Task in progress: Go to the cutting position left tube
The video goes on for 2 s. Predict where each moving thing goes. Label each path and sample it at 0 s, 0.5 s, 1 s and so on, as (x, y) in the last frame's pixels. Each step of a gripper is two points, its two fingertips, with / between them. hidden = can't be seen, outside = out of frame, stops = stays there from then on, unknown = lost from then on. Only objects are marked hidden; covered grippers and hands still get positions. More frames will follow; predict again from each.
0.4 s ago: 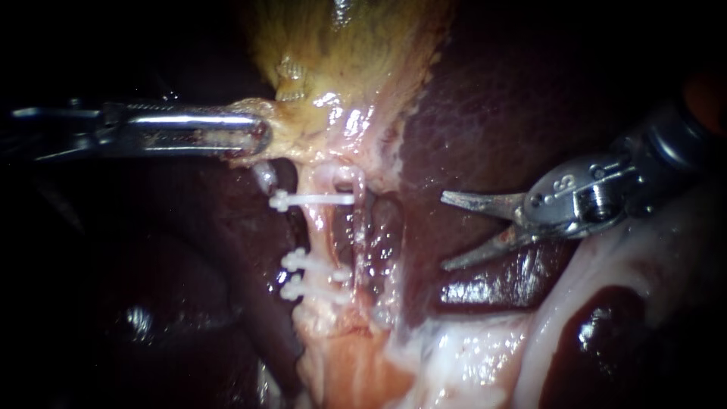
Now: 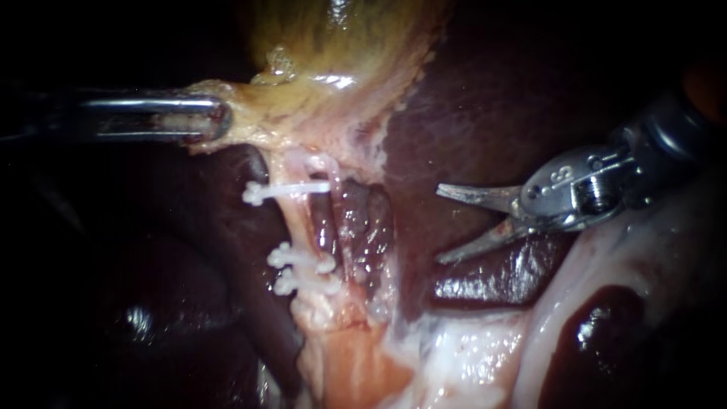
right gripper: (437, 189)/(437, 260) (341, 210)/(341, 279) (310, 214)/(307, 275) (264, 209)/(257, 264) (232, 214)/(229, 269)

